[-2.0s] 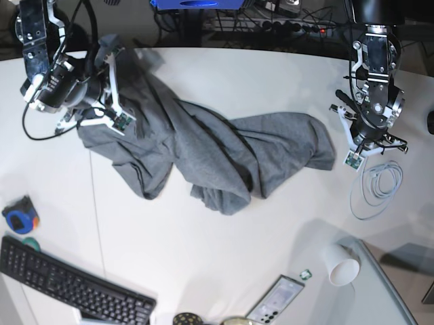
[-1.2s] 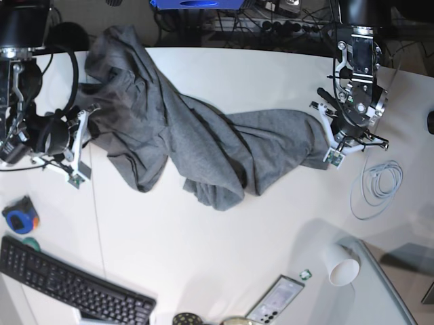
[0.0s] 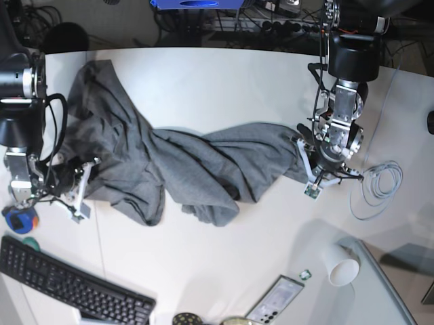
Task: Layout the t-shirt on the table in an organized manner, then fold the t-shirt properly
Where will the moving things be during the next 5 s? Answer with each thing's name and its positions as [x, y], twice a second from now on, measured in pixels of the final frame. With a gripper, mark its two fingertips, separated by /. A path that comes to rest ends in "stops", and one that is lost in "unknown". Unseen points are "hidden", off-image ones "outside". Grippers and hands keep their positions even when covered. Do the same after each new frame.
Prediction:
grey t-shirt: [178, 153] [176, 154] [176, 158] [180, 173] [182, 182] [182, 182] [182, 182] [182, 178] [182, 168] [182, 159] [183, 157]
robot's left gripper: [315, 171]/[315, 171] [303, 196]/[303, 196] [284, 162]/[284, 162] [295, 186]/[295, 186] [361, 158]/[361, 158] [372, 130]/[372, 130] [375, 133]/[375, 133] [379, 140]/[379, 140] [379, 152]/[379, 152] [306, 164]/[306, 164] [295, 173]/[295, 173]
robot's right gripper: [93, 178]/[93, 178] [86, 197]/[86, 197] [88, 168]/[87, 168] [74, 202]/[74, 202] [136, 230]/[128, 234] [194, 207]/[170, 222] [190, 205]/[189, 205] [201, 155]/[201, 156] [199, 84]/[194, 93] [116, 183]/[106, 189] [113, 168]/[113, 168]

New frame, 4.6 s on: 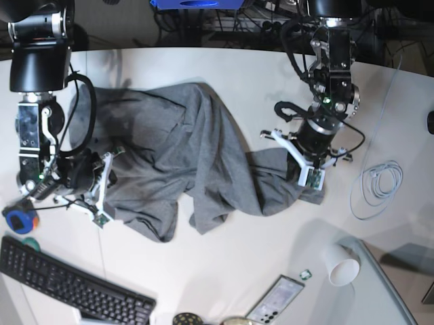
grey t-shirt: [182, 157] [183, 157] [185, 156] [186, 156] [186, 156] [186, 155] [188, 152] [191, 148] [191, 148] [190, 151] [182, 158]
robot's left gripper: [293, 181]/[293, 180] [303, 162]/[303, 162] [336, 165]/[336, 164] [382, 159]/[382, 159] [406, 131]/[406, 131] [405, 132]/[405, 132] [407, 129]/[407, 129] [407, 141]/[407, 141] [329, 158]/[329, 158] [313, 154]/[312, 154] [298, 202]/[298, 202]
robot's right gripper: [116, 183]/[115, 184] [107, 171]/[107, 171] [92, 177]/[91, 177] [213, 197]/[188, 212] [228, 202]/[206, 205] [222, 199]/[218, 200] [248, 169]/[247, 170] [253, 115]/[244, 124] [174, 164]/[171, 167] [91, 163]/[90, 163] [89, 188]/[88, 188]

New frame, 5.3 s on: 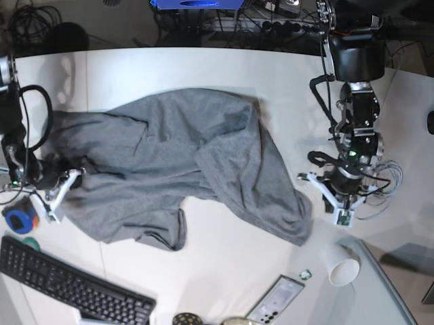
grey t-shirt: [171, 165] [171, 165] [171, 165] [171, 165] [171, 165] [172, 164] [183, 156] [184, 155] [185, 155] stops
robot's left gripper: [327, 209]/[327, 208] [335, 192]/[335, 192] [413, 105]/[413, 105] [409, 103]/[409, 103] [409, 102]/[409, 102] [411, 111]/[411, 111] outside [323, 164]/[323, 164] [312, 130]/[312, 130] [372, 156]/[372, 156] [299, 145]/[298, 145]
robot's right gripper: [80, 186]/[80, 186] [155, 182]/[137, 190] [200, 164]/[182, 171] [201, 169]/[183, 174] [214, 160]/[200, 165] [259, 160]/[257, 162] [325, 81]/[319, 102] [156, 198]/[156, 198] [90, 169]/[89, 169] [75, 175]/[74, 175] [94, 182]/[93, 182]

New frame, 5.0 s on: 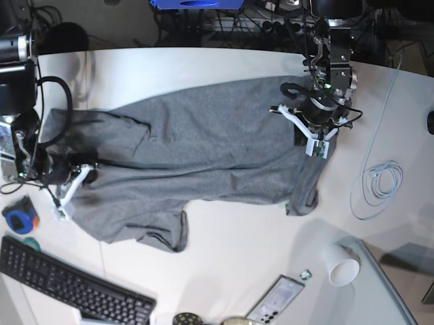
grey t-shirt: [188, 155] [193, 166] [198, 173] [198, 173] [198, 172] [194, 167] [193, 165] [193, 165] [193, 165] [192, 164] [191, 158]
robot's left gripper: [299, 145]/[298, 145] [312, 175]/[311, 175] [349, 173]/[348, 173] [381, 131]/[381, 131] [379, 131]/[378, 131] [375, 131]/[375, 131] [372, 136]/[371, 136] [388, 118]/[388, 119] [403, 106]/[403, 106] [403, 108]/[402, 108] [406, 120]/[406, 120]
robot's right gripper: [94, 182]/[93, 182] [114, 202]/[113, 202] [89, 194]/[65, 201] [90, 164]/[75, 167] [70, 157]/[70, 157] [75, 98]/[73, 99] [139, 134]/[122, 153] [196, 141]/[181, 157] [192, 144]/[183, 152] [189, 137]/[188, 138] [175, 70]/[174, 71]

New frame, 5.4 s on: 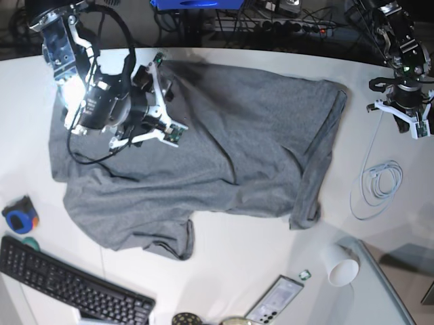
grey t-shirt: [190, 153] [189, 153] [188, 159] [187, 168] [187, 169] [187, 172] [187, 184] stops
robot's left gripper: [400, 132]/[400, 132] [291, 197]/[291, 197] [275, 197]/[275, 197] [281, 223]/[281, 223] [307, 204]/[307, 204] [313, 174]/[313, 174] [308, 203]/[308, 203] [349, 211]/[349, 211] [408, 148]/[408, 148] [417, 102]/[417, 102] [426, 85]/[426, 85]
robot's right gripper: [169, 104]/[157, 124] [107, 154]/[106, 154] [100, 159]/[100, 159] [95, 176]/[94, 176] [90, 172]/[89, 172] [82, 141]/[81, 141] [87, 170]/[86, 170] [79, 183]/[78, 183] [116, 183]/[115, 184] [180, 181]/[179, 182] [240, 180]/[239, 181]

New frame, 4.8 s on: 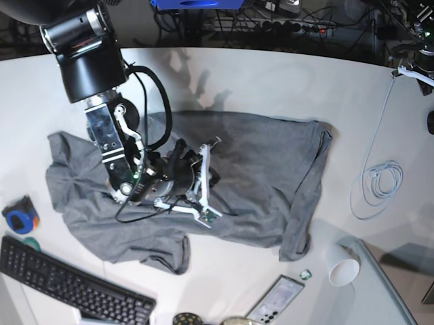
grey t-shirt: [186, 187] [186, 187] [186, 187] [186, 187] [186, 187] [186, 187] [186, 187] [187, 186] [189, 181] [188, 177] [188, 174]
robot's left gripper: [427, 91]/[427, 91] [428, 78]/[428, 78] [419, 66]/[419, 66] [419, 66]/[419, 66] [419, 66]/[419, 66] [419, 67]/[419, 67] [419, 68]/[419, 68] [414, 72]/[413, 72] [412, 75]/[412, 75] [412, 75]/[412, 75] [415, 77]/[415, 77]
robot's right gripper: [218, 182]/[217, 182] [244, 178]/[244, 179] [249, 179]/[233, 195] [239, 159]/[223, 172] [241, 153]/[226, 165] [237, 159]/[232, 163] [236, 168]/[236, 168] [239, 150]/[239, 151] [221, 117]/[221, 118] [220, 70]/[217, 75] [232, 127]/[222, 147]

